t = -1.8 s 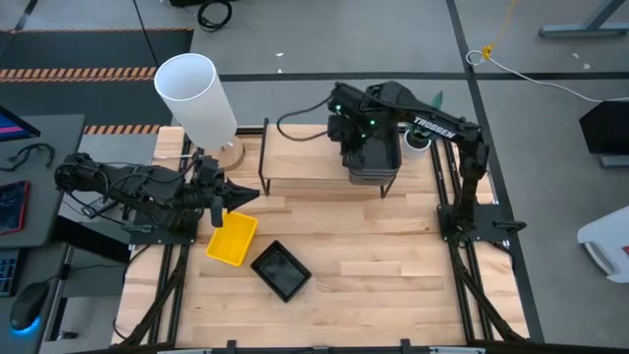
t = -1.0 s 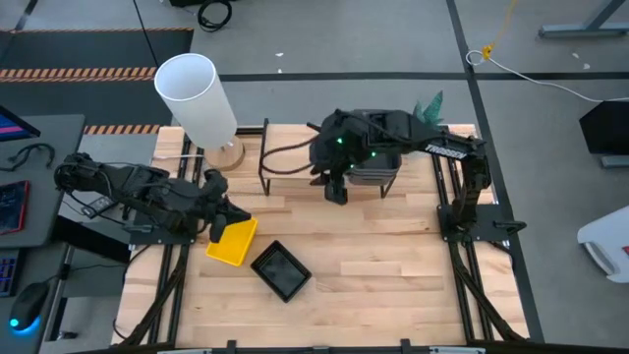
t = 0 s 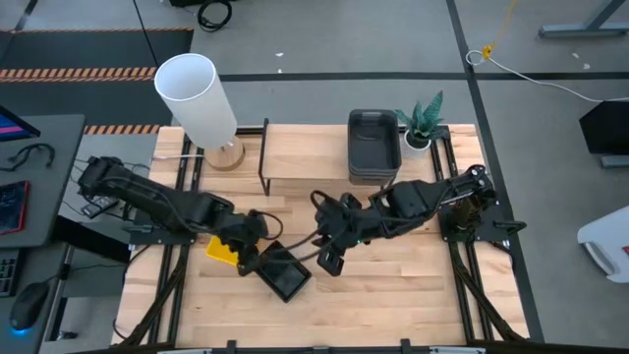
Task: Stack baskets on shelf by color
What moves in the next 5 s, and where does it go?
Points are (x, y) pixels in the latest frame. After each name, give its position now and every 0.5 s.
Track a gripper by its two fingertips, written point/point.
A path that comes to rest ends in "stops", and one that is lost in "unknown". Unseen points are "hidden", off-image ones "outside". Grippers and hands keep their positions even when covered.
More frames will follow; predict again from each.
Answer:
black plastic basket: (281, 270) (281, 270) (281, 270) (281, 270) (281, 270) (291, 256) (303, 238) (316, 220) (316, 190) (308, 164) (318, 150)
robot's left gripper: (257, 253)/(259, 260) (271, 250)/(273, 260) (287, 247)/(284, 256) (295, 253)/(293, 262) (293, 252)/(290, 260) (291, 251)/(288, 258) (291, 253)/(290, 254) (301, 221)/(302, 222) (302, 181)/(303, 181) (292, 173)/(294, 173) (304, 154)/(305, 153)
robot's right gripper: (313, 243)/(317, 234) (314, 249)/(318, 240) (319, 257)/(324, 249) (318, 248)/(323, 239) (319, 242)/(324, 233) (319, 241)/(324, 232) (325, 239)/(330, 231) (357, 195)/(362, 188) (365, 187)/(370, 178) (381, 174)/(385, 165) (381, 174)/(385, 165)

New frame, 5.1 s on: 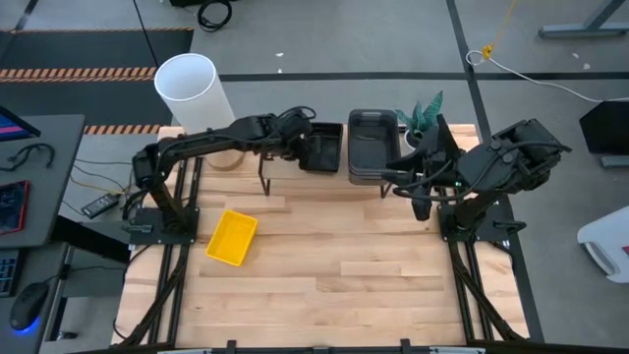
black plastic basket: (320, 148) (324, 153) (333, 153) stops
robot's left gripper: (306, 155)/(307, 154) (309, 161)/(311, 160) (317, 159)/(324, 158) (315, 157)/(327, 155) (297, 171)/(310, 173) (244, 205)/(251, 213) (227, 218)/(229, 221) (209, 223)/(219, 226) (208, 225)/(220, 229) (207, 231)/(215, 236) (217, 232)/(222, 238)
robot's right gripper: (382, 176)/(385, 167) (381, 180)/(383, 170) (382, 185)/(384, 175) (382, 186)/(384, 176) (382, 184)/(385, 174) (382, 175)/(386, 165) (381, 172)/(385, 162) (377, 165)/(381, 156) stops

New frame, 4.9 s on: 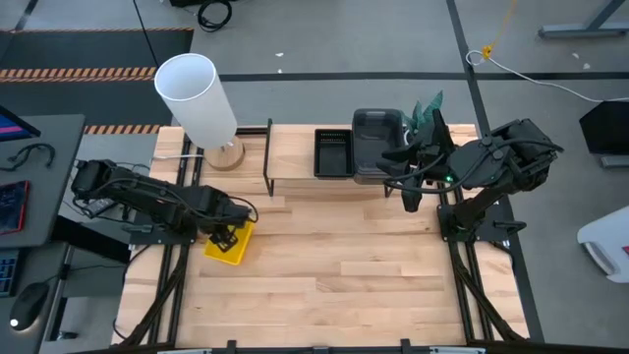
yellow plastic basket: (230, 238) (243, 246) (253, 252) (258, 252) (270, 194) (287, 156) (289, 149) (293, 150) stops
robot's left gripper: (211, 231)/(217, 237) (234, 238)/(238, 244) (238, 247)/(243, 251) (242, 251)/(243, 251) (255, 207)/(255, 207) (274, 165)/(274, 165) (274, 159)/(274, 158) (276, 158)/(277, 158) (272, 157)/(282, 157) (273, 152)/(282, 155) (280, 151)/(285, 155)
robot's right gripper: (376, 165)/(381, 156) (376, 165)/(381, 156) (376, 165)/(381, 156) (376, 167)/(380, 158) (374, 168)/(377, 159) (374, 177)/(376, 166) (373, 178)/(374, 167) (372, 177)/(373, 166) (371, 177)/(373, 166) (385, 166)/(387, 156) (387, 168)/(389, 158)

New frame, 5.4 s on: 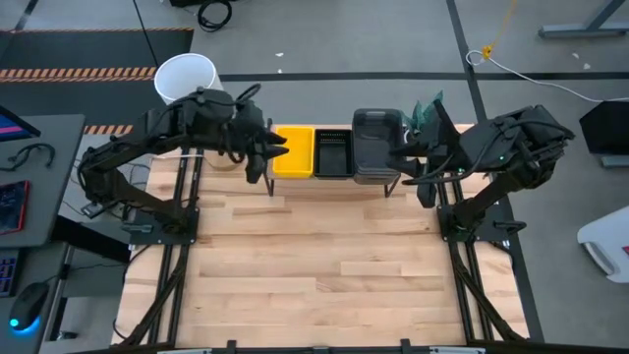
robot's left gripper: (286, 142)/(288, 150) (288, 155)/(287, 164) (287, 172)/(284, 180) (267, 173)/(264, 181) (245, 179)/(245, 179) (233, 181)/(233, 182) (235, 186)/(235, 186) (237, 185)/(237, 185) (242, 188)/(241, 188) (246, 201)/(245, 201) (245, 201)/(245, 201)
robot's right gripper: (385, 164)/(387, 154) (374, 170)/(375, 162) (362, 180)/(362, 179) (369, 185)/(369, 185) (378, 186)/(378, 186) (383, 192)/(383, 192) (384, 205)/(384, 205) (389, 207)/(389, 207) (389, 208)/(389, 208) (393, 212)/(393, 212) (385, 218)/(385, 218)

